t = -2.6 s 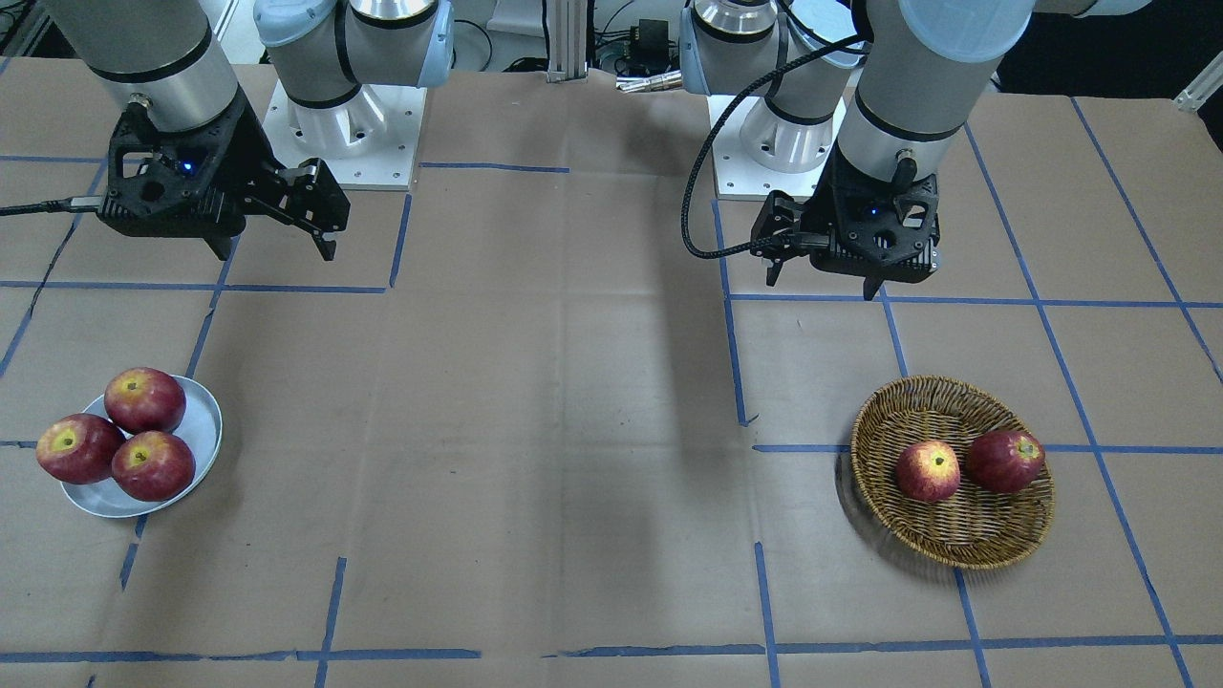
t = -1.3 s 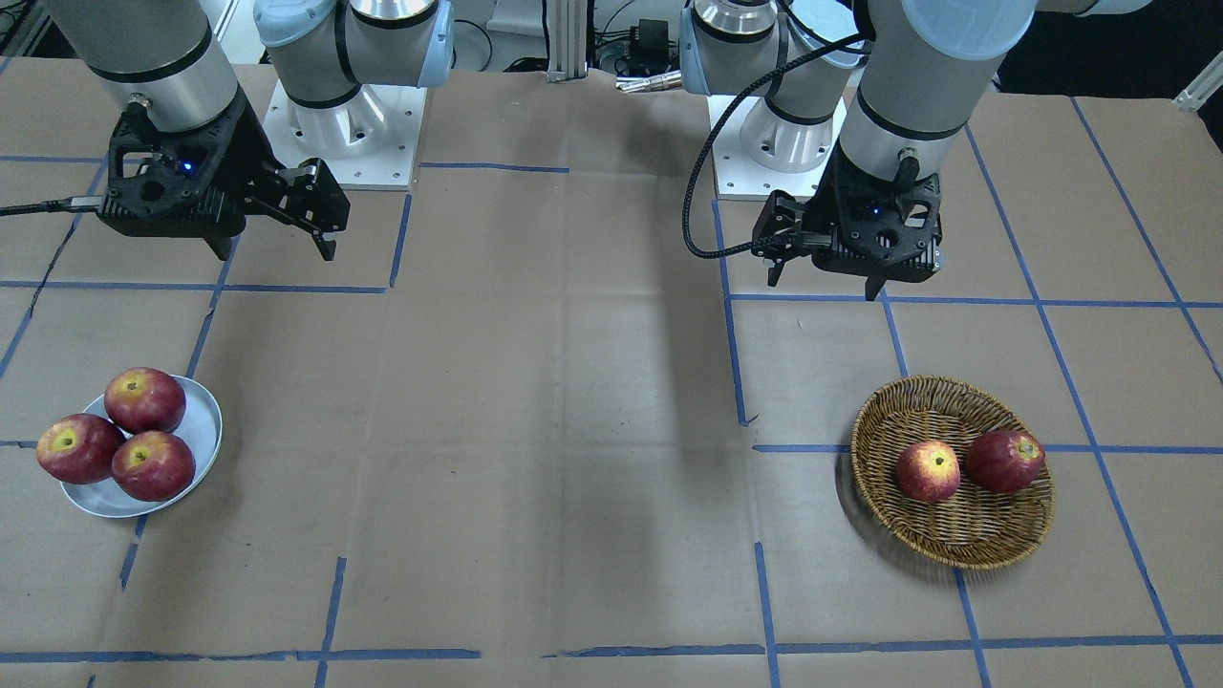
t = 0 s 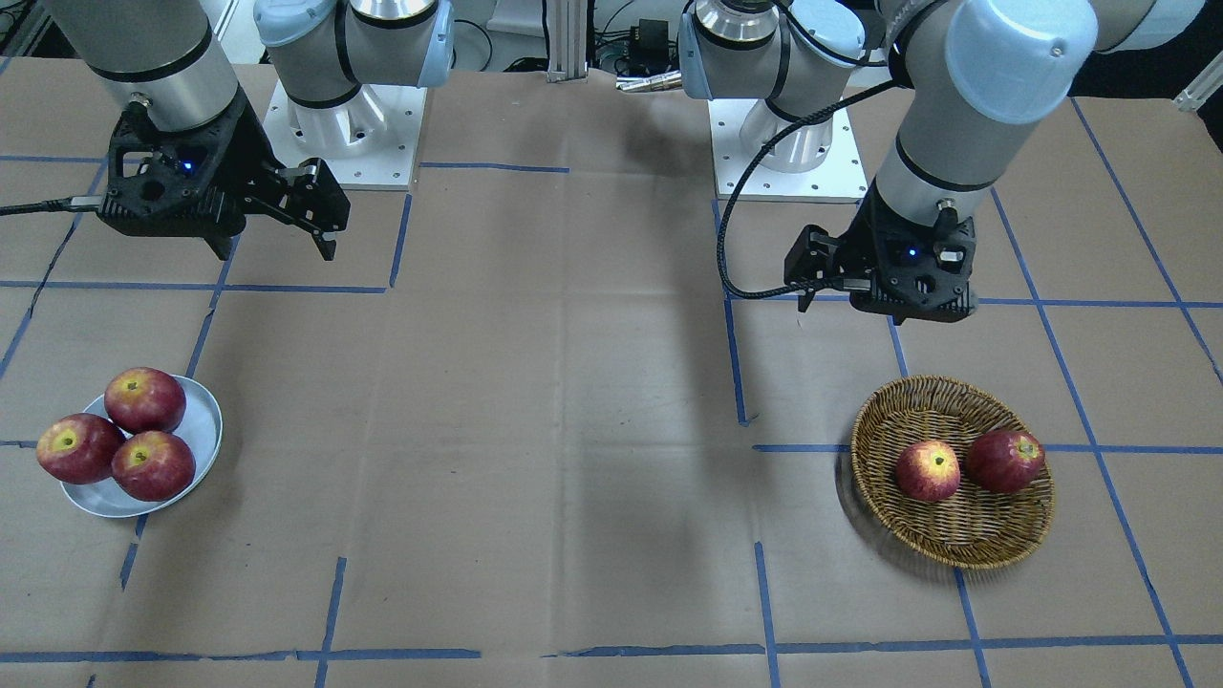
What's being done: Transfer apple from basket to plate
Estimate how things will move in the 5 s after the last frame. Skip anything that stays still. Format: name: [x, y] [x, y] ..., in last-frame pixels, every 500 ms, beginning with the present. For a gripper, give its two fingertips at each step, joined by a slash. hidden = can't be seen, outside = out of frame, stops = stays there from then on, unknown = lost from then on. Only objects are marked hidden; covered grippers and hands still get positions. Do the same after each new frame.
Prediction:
red-yellow apple: [929, 470] [929, 470] [929, 470] [929, 473] [929, 475] [916, 476] [764, 460] [627, 448] [585, 450] [569, 451] [569, 451]
robot's left gripper: [890, 322]/[805, 309] [971, 418]/[893, 397] [985, 460]/[915, 441] [968, 459]/[902, 444] [952, 467]/[900, 455] [930, 466]/[892, 458] [766, 441]/[726, 435] [628, 437]/[590, 431] [588, 440]/[552, 435] [591, 441]/[544, 434] [623, 424]/[550, 413]

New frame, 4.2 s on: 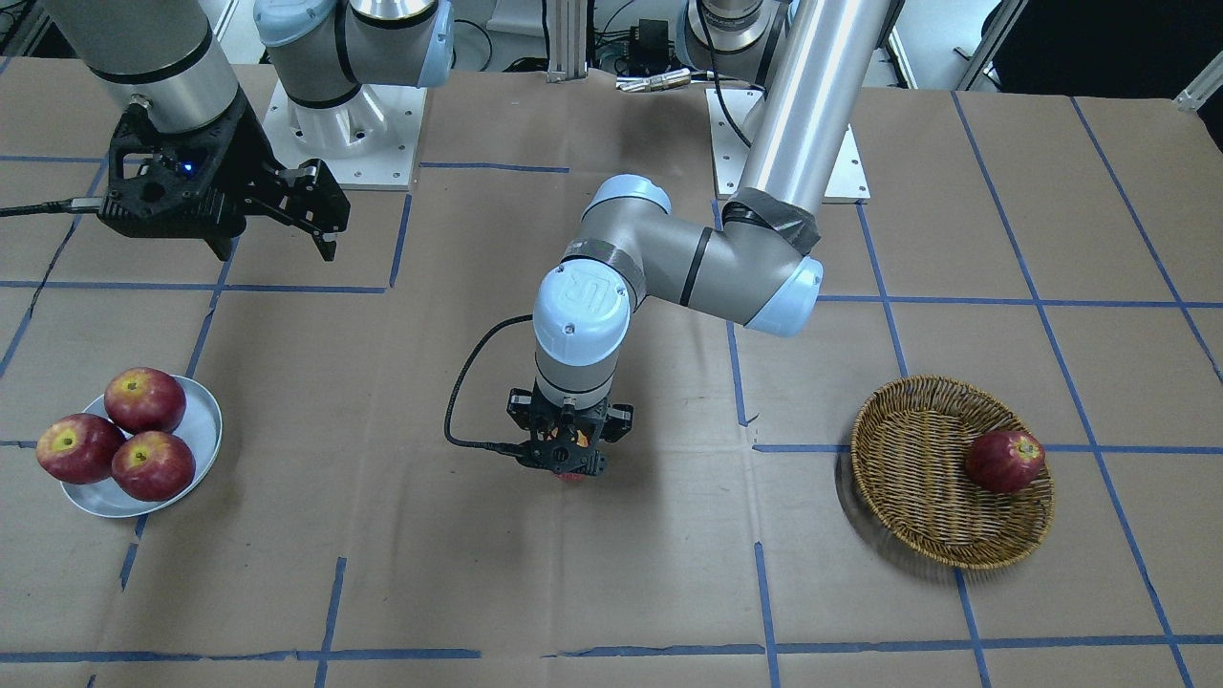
red-yellow apple: [569, 451] [569, 451] [569, 451] [569, 451] [569, 451] [569, 451] [569, 451] [564, 450] [548, 447] [532, 443] [412, 425]
robot's left gripper: [586, 440]/[551, 435] [600, 440]/[536, 430] [661, 395]/[583, 385] [798, 254]/[708, 241] [830, 218]/[739, 206] [830, 228]/[740, 216] stops
robot's right gripper: [328, 254]/[234, 253] [328, 254]/[234, 254] [326, 254]/[231, 254] [334, 259]/[238, 258] [466, 327]/[375, 326] [568, 399]/[488, 396] [589, 443]/[516, 440] [601, 453]/[531, 451] [601, 452]/[538, 451] [584, 453]/[545, 452] [451, 424]/[404, 422]

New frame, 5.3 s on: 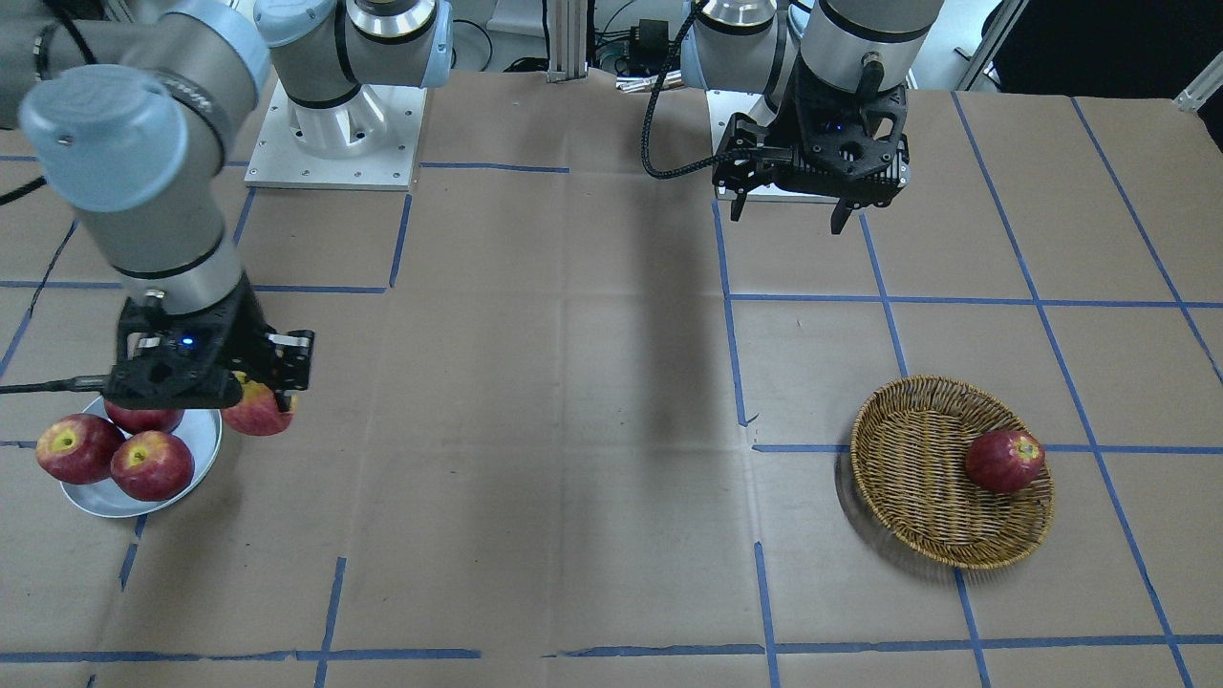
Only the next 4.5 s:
red-yellow apple: [258, 403] [131, 409] [78, 413] [84, 417] [90, 420] [93, 418] stops
robot's right gripper: [289, 403]/[237, 404] [125, 393]/[73, 400] [117, 420]/[69, 428] [111, 417]/[65, 425] [119, 419]/[73, 428] [124, 414]/[42, 429] [116, 392]/[16, 409] [216, 305]/[118, 316] [306, 259]/[212, 262] [323, 252]/[229, 253]

